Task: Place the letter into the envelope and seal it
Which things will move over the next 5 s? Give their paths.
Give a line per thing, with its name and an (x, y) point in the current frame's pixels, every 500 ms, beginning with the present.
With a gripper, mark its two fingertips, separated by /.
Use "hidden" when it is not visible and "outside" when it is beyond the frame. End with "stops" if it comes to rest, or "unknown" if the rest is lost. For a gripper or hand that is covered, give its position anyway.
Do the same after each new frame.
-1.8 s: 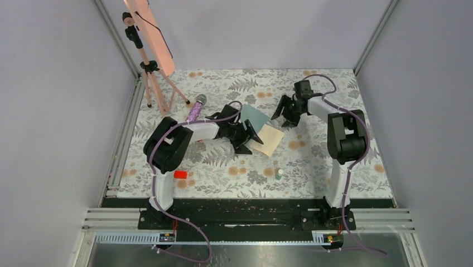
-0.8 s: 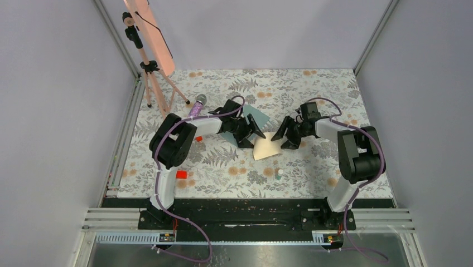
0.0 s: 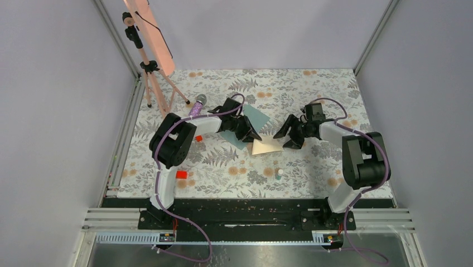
cream paper letter: (266, 145) (267, 143) (271, 138) (271, 126) (267, 117) (265, 113) (250, 115) (237, 117) (238, 123) (238, 129) (254, 138)
teal envelope: (245, 126) (245, 126) (245, 126) (245, 126) (245, 126) (245, 126) (245, 126) (245, 126) (245, 126) (247, 130) (262, 143)
robot's left gripper: (259, 141)/(261, 139) (260, 139)/(262, 137) (255, 143)/(265, 134) (248, 130)/(259, 121) (249, 124)/(256, 117) (262, 118)/(265, 113) (255, 115)/(255, 115) (239, 117)/(240, 117) (234, 122)/(235, 122) (232, 129)/(233, 129) (254, 147)/(254, 147)
robot's right gripper: (274, 137)/(284, 145) (276, 146)/(283, 159) (273, 137)/(274, 139) (273, 127)/(273, 127) (270, 115)/(270, 115) (269, 116)/(269, 116) (274, 119)/(276, 122) (269, 133)/(274, 137) (263, 127)/(268, 131) (264, 132)/(269, 136) (277, 142)/(284, 149)

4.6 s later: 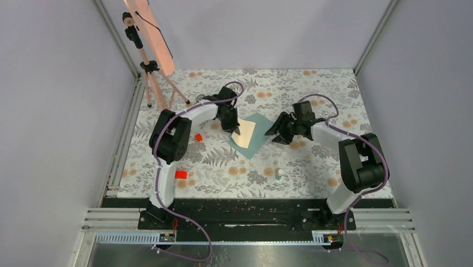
cream paper letter: (243, 133) (258, 139) (255, 131) (250, 131) (245, 137) (246, 128) (246, 134) (248, 135) (249, 135) (249, 136) (246, 137)
teal envelope: (252, 135) (265, 146) (263, 143) (262, 142) (260, 141) (261, 141) (260, 141) (259, 141) (258, 141) (257, 141) (254, 141)
robot's left gripper: (239, 134)/(240, 134) (255, 140)/(255, 140) (254, 130)/(254, 130) (245, 132)/(245, 131) (241, 137)/(242, 137) (244, 125)/(245, 125) (242, 133)/(242, 133) (246, 136)/(246, 136) (250, 136)/(250, 136) (254, 140)/(255, 140) (246, 138)/(254, 138)
robot's right gripper: (266, 134)/(273, 140) (278, 143)/(285, 149) (284, 145)/(291, 150) (276, 136)/(282, 142) (274, 124)/(281, 129) (278, 137)/(285, 143) (272, 136)/(278, 142) (271, 135)/(277, 141) stops

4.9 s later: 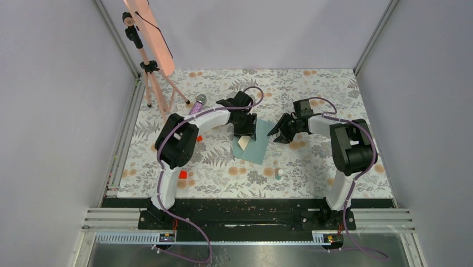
robot's left gripper: (247, 139)/(255, 139) (243, 133)/(250, 133) (245, 134)/(247, 134) (243, 136)/(244, 136) (248, 138)/(249, 138) (256, 140)/(257, 140) (250, 130)/(251, 130) (248, 131)/(250, 131) (251, 145)/(254, 145) stops
robot's right gripper: (268, 135)/(274, 141) (269, 135)/(274, 141) (269, 136)/(275, 142) (269, 137)/(275, 142) (269, 137)/(275, 142) (269, 137)/(275, 143) (270, 138)/(276, 143) (278, 133)/(288, 139) (277, 163)/(293, 163) (273, 175)/(290, 173) (278, 175)/(285, 174)

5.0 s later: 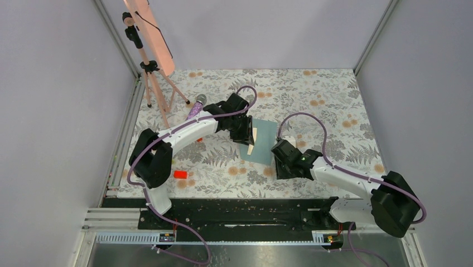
green and white glue stick: hidden (271, 161) (260, 149) (257, 145) (257, 141) stops
robot's left gripper: (249, 144)/(254, 143) (250, 141)/(254, 140) (249, 128)/(256, 129) (246, 138)/(257, 140) (253, 142)/(260, 145) (255, 145)/(257, 146) (259, 144)/(261, 144) stops
robot's right gripper: (278, 175)/(284, 174) (272, 164)/(276, 164) (259, 145)/(262, 146) (255, 141)/(257, 143) (251, 138)/(253, 140) (252, 137)/(253, 140) (261, 128)/(268, 136) (259, 134)/(268, 141) (260, 130)/(268, 137) (256, 133)/(261, 137) (255, 133)/(257, 135)

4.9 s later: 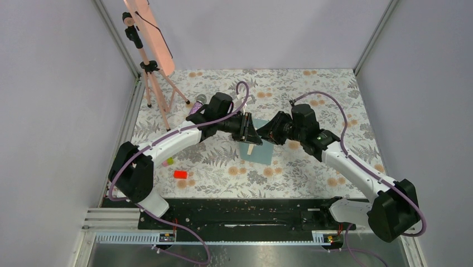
green and white glue stick: (259, 137) (261, 143) (263, 148) (266, 153) (266, 155) (266, 156) (266, 155) (264, 155) (259, 155) stops
robot's left gripper: (260, 143)/(263, 143) (256, 148)/(262, 148) (255, 144)/(261, 145) (257, 135)/(262, 134) (263, 138)/(267, 137) (265, 142)/(268, 141) (266, 142)/(267, 141) (262, 144)/(265, 144) (257, 146)/(260, 145) (258, 143)/(260, 142) (257, 141)/(259, 140)
robot's right gripper: (255, 133)/(258, 135) (256, 134)/(258, 136) (259, 141)/(262, 141) (261, 149)/(263, 148) (260, 150)/(262, 149) (261, 151)/(263, 149) (262, 150)/(264, 149) (259, 149)/(266, 148) (256, 146)/(267, 146) (254, 150)/(262, 151) (253, 150)/(258, 151)

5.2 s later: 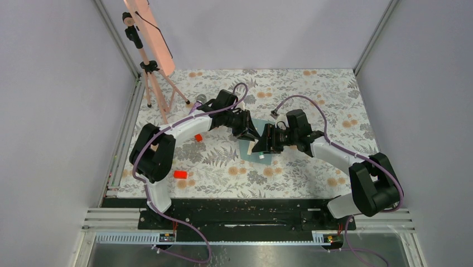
green and white glue stick: (259, 150) (258, 149) (258, 149) (258, 149) (258, 149) (258, 149) (257, 149) (257, 149) (258, 151) (256, 166) (261, 170)
robot's left gripper: (258, 139)/(260, 138) (258, 139)/(260, 138) (253, 140)/(262, 136) (256, 141)/(261, 138) (256, 144)/(262, 141) (259, 144)/(262, 143) (258, 143)/(261, 142) (258, 142)/(261, 141) (258, 141)/(261, 140) (253, 125)/(255, 124) (249, 124)/(252, 123)
robot's right gripper: (252, 150)/(258, 152) (254, 151)/(256, 151) (254, 151)/(256, 152) (254, 151)/(256, 151) (254, 151)/(256, 152) (253, 152)/(255, 152) (253, 151)/(255, 152) (253, 151)/(254, 152) (253, 151)/(255, 151) (252, 170)/(253, 170) (256, 174)/(258, 174)

